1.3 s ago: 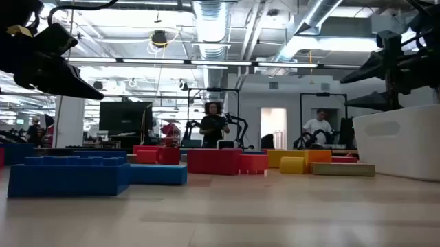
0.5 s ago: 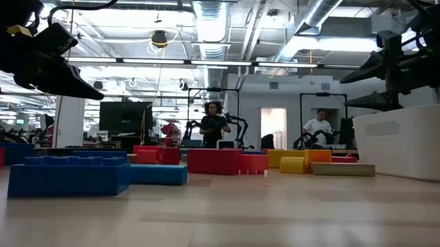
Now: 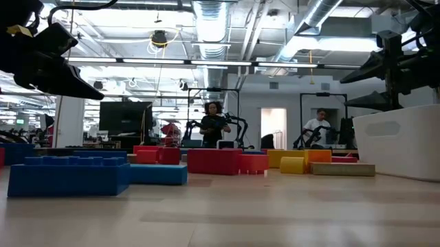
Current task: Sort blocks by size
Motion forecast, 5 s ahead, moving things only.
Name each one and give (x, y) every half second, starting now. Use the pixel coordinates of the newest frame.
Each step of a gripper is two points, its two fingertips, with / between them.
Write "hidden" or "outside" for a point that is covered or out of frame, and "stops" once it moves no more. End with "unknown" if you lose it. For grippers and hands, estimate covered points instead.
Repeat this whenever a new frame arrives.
robot's left gripper: (102, 99)/(102, 99) (102, 99)/(102, 99) (107, 90)/(107, 90) (110, 83)/(110, 82) (110, 82)/(111, 82) (110, 84)/(110, 84) (112, 78)/(112, 77) (118, 70)/(115, 63) (125, 91)/(123, 88) stops
robot's right gripper: (339, 83)/(343, 105) (339, 83)/(343, 105) (339, 83)/(343, 105) (338, 83)/(343, 104) (338, 86)/(343, 106) (329, 74)/(330, 91) (299, 80)/(301, 92) (269, 69)/(273, 80) (268, 62)/(272, 75) (274, 124)/(276, 123) (277, 144)/(278, 141)

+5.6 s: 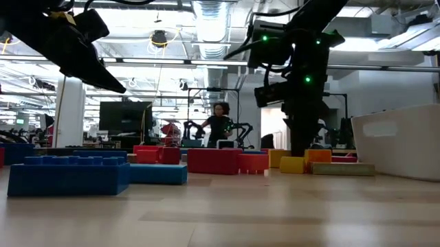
yellow rectangular block: (287, 158) (299, 137) (321, 102) hidden hidden hidden hidden hidden hidden hidden hidden
orange block: (318, 161) (318, 161) (318, 161) (318, 161) (318, 161) (318, 161) (317, 160) (358, 121) (428, 57) hidden hidden
plain wooden block: (343, 169) (343, 169) (343, 169) (343, 169) (343, 169) (343, 169) (338, 166) (334, 164) stops
robot's left gripper: (125, 91)/(122, 89) (127, 88)/(124, 87) (129, 85)/(127, 84) (131, 83)/(129, 81) (130, 84)/(128, 83) (126, 89)/(124, 88) (126, 90)/(124, 89) (125, 91)/(123, 90) (125, 91)/(123, 91) (128, 87)/(126, 85) (128, 86)/(125, 83)
robot's right gripper: (294, 164)/(293, 159) (298, 158)/(298, 156) (337, 91)/(337, 92) (393, 98)/(395, 99) (311, 107)/(315, 112) (319, 149)/(312, 145) (322, 162)/(318, 160) (325, 131)/(323, 129) outside/(439, 56) outside (364, 50)/(367, 64)

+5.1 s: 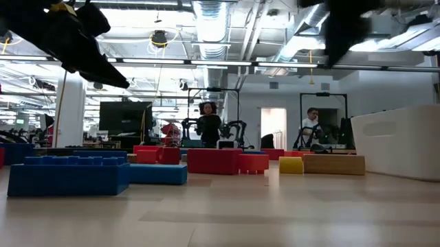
small yellow cylinder block: (291, 165) (291, 165) (291, 165) (291, 165) (288, 165) (282, 164) (301, 136) (354, 70) hidden hidden hidden
robot's left gripper: (128, 86)/(125, 83) (127, 88)/(124, 84) (121, 95)/(118, 92) (121, 95)/(118, 92) (121, 95)/(118, 93) (118, 99)/(115, 97) (118, 99)/(114, 97) (119, 97)/(116, 95) (125, 91)/(121, 88) stops
robot's right gripper: (322, 57)/(325, 70) (286, 139)/(277, 137) (299, 161)/(279, 154) (309, 156)/(271, 147) (303, 165)/(266, 157) (298, 167)/(276, 164) (291, 140)/(274, 137) (356, 59)/(339, 68) outside outside (390, 52)/(386, 61)

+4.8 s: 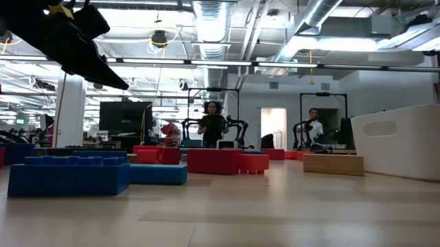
plain wooden block: (333, 164) (333, 164) (333, 164) (343, 164) (353, 165) (329, 141) (366, 111) hidden hidden hidden hidden
robot's left gripper: (127, 88)/(124, 86) (127, 88)/(124, 86) (121, 96)/(118, 94) (110, 92)/(105, 89) (113, 78)/(108, 73) (112, 79)/(108, 74) (112, 80)/(107, 75) (112, 79)/(108, 74) (114, 77)/(109, 72) (112, 79)/(108, 75) (111, 85)/(106, 81)
robot's right gripper: outside (304, 87)/(307, 91) (305, 152)/(304, 147) (324, 163)/(321, 158) (327, 173)/(325, 171) (307, 154)/(307, 154) (335, 69)/(336, 70) (361, 66)/(365, 72) (313, 129)/(317, 128) (325, 147)/(329, 145) (337, 160)/(338, 156)

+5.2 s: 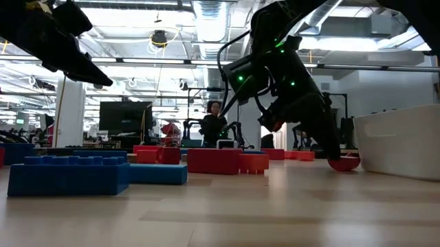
red half-round block: (344, 163) (345, 163) (343, 163) (318, 152) hidden hidden hidden hidden hidden hidden hidden
robot's left gripper: (111, 85)/(106, 81) (109, 86)/(101, 81) (110, 82)/(101, 77) (112, 76)/(102, 71) (112, 76)/(102, 71) (116, 70)/(109, 64) (130, 79)/(123, 75) (146, 86)/(138, 85) (149, 86)/(143, 86) (138, 93)/(132, 92) (131, 92)/(124, 92)
robot's right gripper: (340, 159)/(341, 155) (340, 160)/(342, 156) (356, 171)/(355, 167) (302, 124)/(302, 129) outside outside (360, 59)/(363, 73) (260, 133)/(263, 132) (208, 126)/(214, 123) (189, 125)/(192, 123) (196, 159)/(202, 152)

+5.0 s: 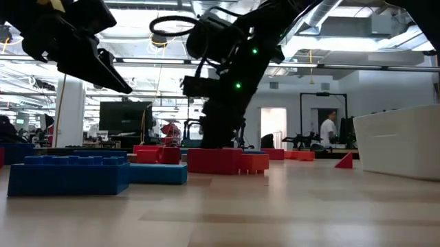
robot's left gripper: (130, 92)/(124, 91) (131, 92)/(124, 92) (128, 73)/(121, 71) (121, 67)/(115, 63) (121, 67)/(116, 62) (120, 68)/(115, 64) (120, 68)/(115, 64) (120, 76)/(115, 72) (123, 72)/(119, 67) (128, 64)/(123, 59) (129, 63)/(124, 60)
robot's right gripper: (197, 160)/(203, 153) (197, 158)/(202, 153) (203, 153)/(207, 149) (189, 131)/(201, 133) (186, 139)/(204, 139) (191, 158)/(207, 155) (206, 162)/(214, 159) (300, 79)/(301, 84) outside outside (315, 57)/(323, 60)

